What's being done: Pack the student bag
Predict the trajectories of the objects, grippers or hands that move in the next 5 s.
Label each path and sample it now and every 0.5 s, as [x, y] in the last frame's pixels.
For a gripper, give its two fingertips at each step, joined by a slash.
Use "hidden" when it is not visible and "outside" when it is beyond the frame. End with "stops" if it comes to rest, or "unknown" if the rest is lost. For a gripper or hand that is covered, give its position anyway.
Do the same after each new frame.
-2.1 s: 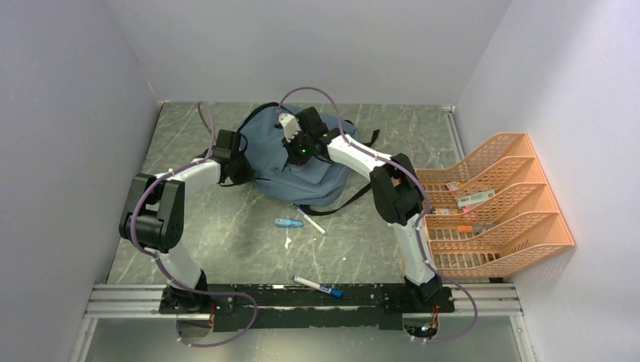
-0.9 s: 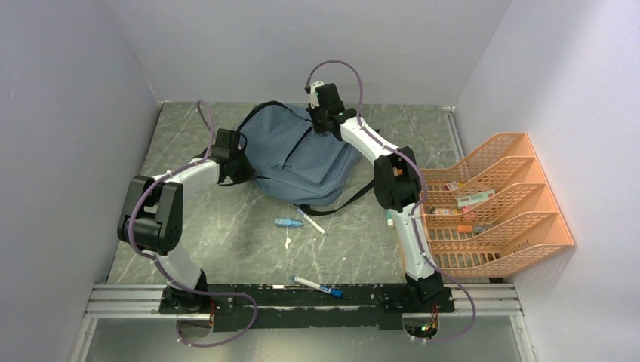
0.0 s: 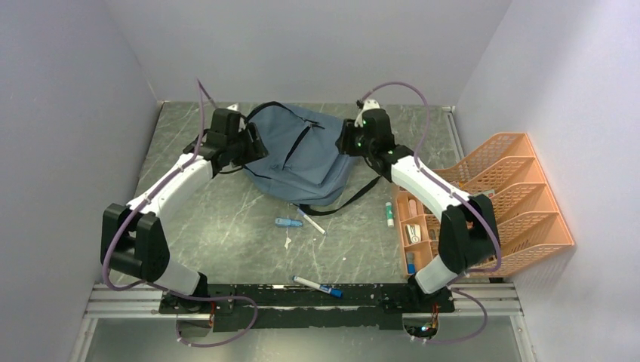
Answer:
blue backpack: [300, 154] [300, 154] [300, 154] [300, 154] [300, 154] [297, 155] [288, 157] stops
robot's left gripper: [252, 158]/[268, 153] [262, 145]/[277, 142] [269, 152]/[284, 152] [284, 144]/[300, 146] [286, 144]/[297, 147] [287, 149]/[287, 149] [287, 159]/[287, 159] [274, 162]/[285, 161] [269, 160]/[277, 158] [273, 165]/[273, 165] [273, 167]/[273, 167]
robot's right gripper: [337, 142]/[347, 142] [331, 173]/[343, 170] [319, 209]/[333, 203] [316, 203]/[330, 198] [323, 192]/[339, 190] [322, 192]/[329, 192] [337, 163]/[345, 162] [322, 149]/[333, 148] [319, 150]/[331, 148] [284, 149]/[297, 143] [281, 158]/[294, 150]

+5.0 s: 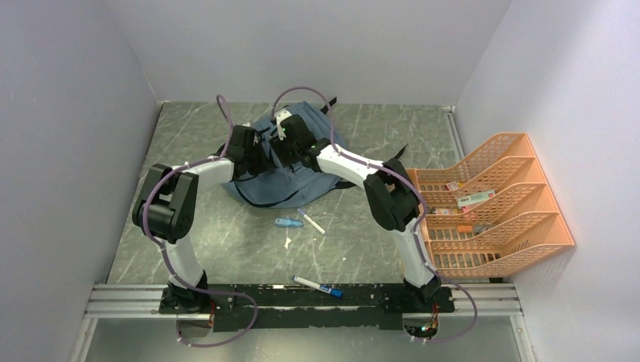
robot's left gripper: [273, 167]/[273, 167] [274, 168]/[274, 168] [274, 168]/[274, 168] [275, 168]/[275, 168] [266, 167]/[278, 162] [286, 178]/[296, 176] [317, 213]/[328, 213] [350, 208]/[359, 208] [375, 210]/[384, 210] [383, 213]/[394, 212] [388, 215]/[398, 215]
robot's right gripper: [281, 157]/[295, 149] [280, 153]/[293, 144] [289, 145]/[289, 145] [287, 133]/[287, 133] [293, 130]/[293, 130] [297, 123]/[297, 122] [299, 121]/[299, 121] [305, 118]/[305, 118] stops

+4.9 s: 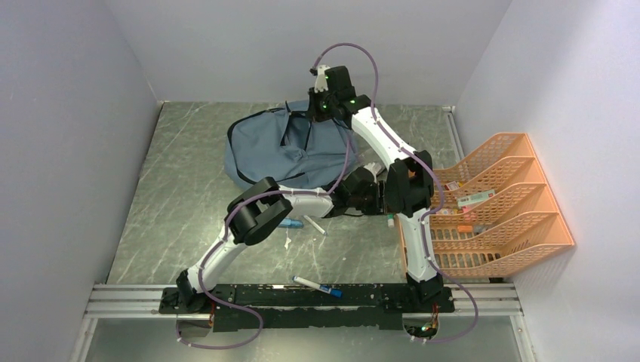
green and white glue stick: [390, 214] [392, 214] [394, 216] [392, 219] [375, 217] [335, 191] [297, 152] [292, 140] hidden hidden hidden
robot's left gripper: [388, 215]/[398, 215] [391, 218]/[399, 217] [394, 219]/[400, 219] [396, 221]/[399, 221] [378, 220]/[381, 220] [327, 188]/[330, 188] [288, 144]/[292, 142] [297, 135]/[300, 134] [302, 140]/[308, 138] [286, 139]/[299, 133] [271, 177]/[284, 173]

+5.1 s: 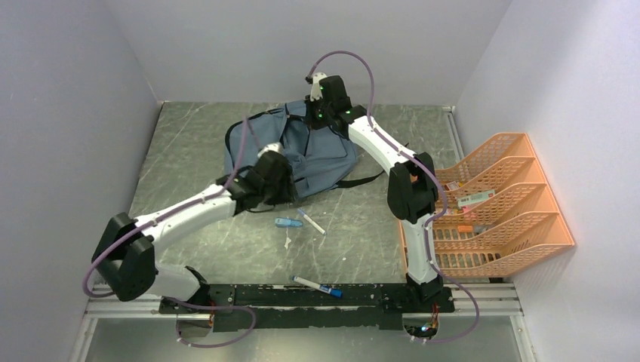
white pen with pale blue cap: [311, 221] [311, 221] [311, 221] [311, 221] [313, 219] [311, 217] [303, 205] [294, 186] [300, 213] stops
robot's left gripper: [283, 196]/[297, 194] [309, 218]/[321, 218] [314, 223]/[327, 223] [311, 222]/[324, 221] [314, 220]/[323, 220] [315, 221]/[316, 221] [294, 182]/[295, 182] [294, 146]/[294, 146] [288, 153]/[294, 152] [295, 205]/[308, 211] [295, 209]/[308, 217]

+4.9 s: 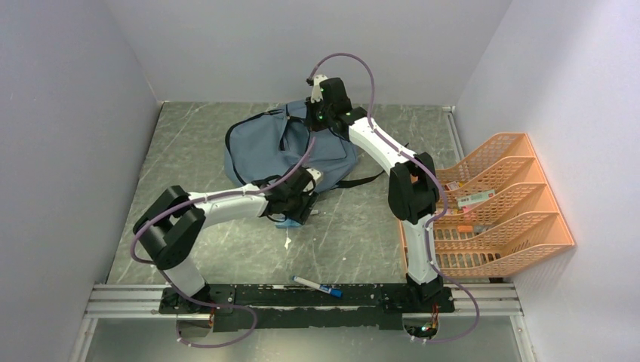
white pen with pale blue cap: [300, 215] [300, 215] [303, 215] [310, 212] [287, 180] [295, 147] [298, 145] [300, 138] hidden hidden hidden
robot's left gripper: [294, 210]/[307, 218] [298, 208]/[310, 216] [310, 211]/[313, 214] [320, 208]/[320, 208] [293, 175]/[293, 175] [297, 138]/[297, 138] [300, 138]/[300, 138] [298, 127]/[298, 127] [290, 138]/[301, 130] [266, 157]/[281, 155] [284, 221]/[301, 228]

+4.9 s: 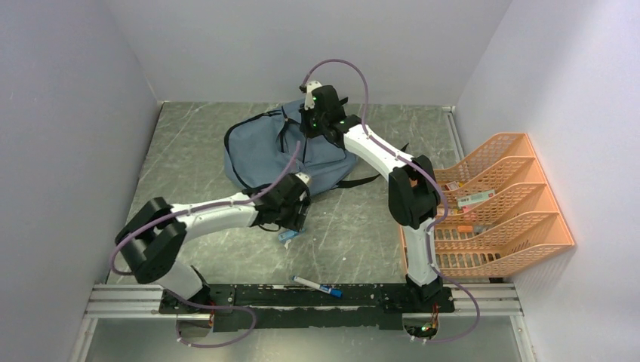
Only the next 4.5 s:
light blue highlighter: [291, 234] [287, 218] [284, 202] [280, 186] [295, 146] [297, 143] [302, 147] stops
robot's left gripper: [285, 218]/[301, 225] [282, 228]/[296, 235] [287, 232]/[293, 235] [280, 185]/[285, 184] [294, 147]/[298, 145] [296, 146]/[300, 143] [291, 147]/[307, 139] [271, 165]/[288, 164] [294, 204]/[305, 220] [321, 253]/[313, 274]

